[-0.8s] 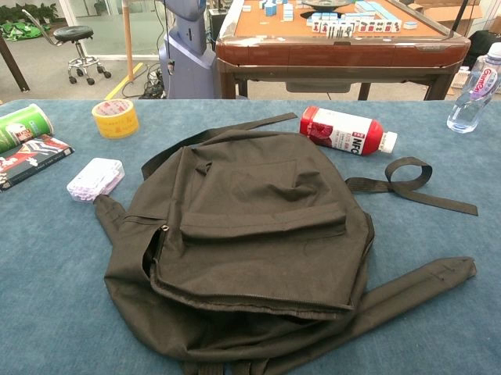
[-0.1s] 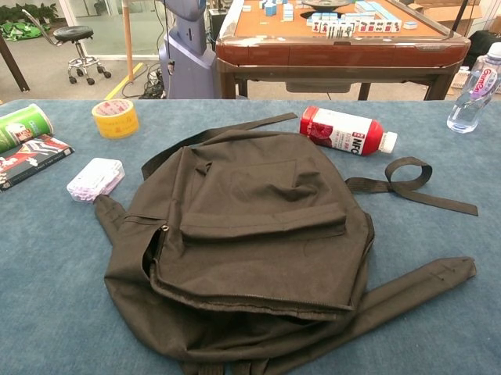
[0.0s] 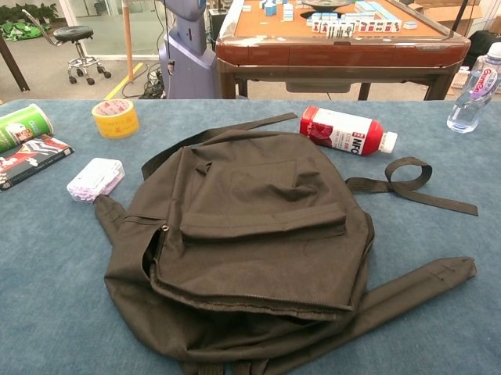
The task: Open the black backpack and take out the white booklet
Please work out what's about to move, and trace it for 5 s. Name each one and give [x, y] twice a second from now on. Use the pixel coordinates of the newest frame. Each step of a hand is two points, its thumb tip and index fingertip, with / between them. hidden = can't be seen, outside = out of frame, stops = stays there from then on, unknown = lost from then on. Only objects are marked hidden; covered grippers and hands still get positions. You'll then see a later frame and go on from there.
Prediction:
black backpack: [241, 248] [241, 248] [241, 248] [241, 248] [241, 248] [241, 246] [243, 237] [244, 225] [242, 215] [242, 218] [243, 220]
left robot hand: outside outside [68, 273]/[127, 195] [165, 309]/[222, 242] [222, 264]/[252, 244] [223, 188]/[239, 182] [235, 130]/[244, 120] [227, 101]/[235, 93] [205, 85]/[214, 79] [211, 89]/[219, 84] [210, 94]/[218, 88]
right robot hand: outside outside outside outside outside outside [499, 250]/[483, 228] [420, 270]/[397, 255] [315, 282]/[295, 273] [278, 284]/[259, 262] [269, 281]/[250, 252]

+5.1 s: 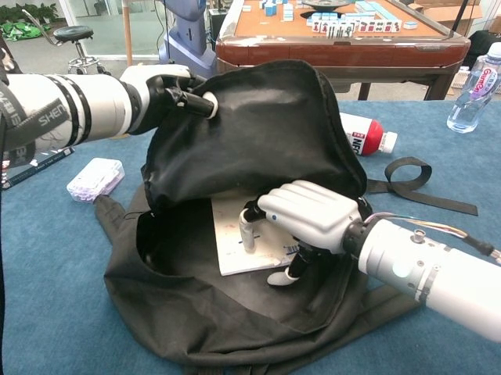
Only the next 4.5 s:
black backpack: [243, 220] [241, 219] [239, 218] [238, 216] [236, 213] [236, 214] [236, 220] [237, 237] [237, 246] [237, 246]
white booklet with yellow spine: [261, 220] [258, 218] [255, 211] [254, 198] [266, 189] [341, 152] [405, 85] [433, 55] [387, 92] [318, 160]
left robot hand: [209, 95]/[218, 88] [201, 95]/[210, 89] [196, 95]/[205, 89] [195, 93]/[204, 87] [183, 91]/[193, 85] [180, 93]/[189, 87] [178, 100]/[187, 91] [196, 121]/[190, 111] [179, 100]/[204, 127] [136, 86]/[156, 108]
right robot hand: [268, 280]/[249, 250] [258, 274]/[241, 247] [249, 252]/[236, 236] [244, 221]/[236, 218] [265, 192]/[251, 190] [374, 51]/[362, 41] [434, 19]/[422, 15] [454, 0]/[441, 0] [398, 0]/[384, 0] [310, 43]/[296, 45]

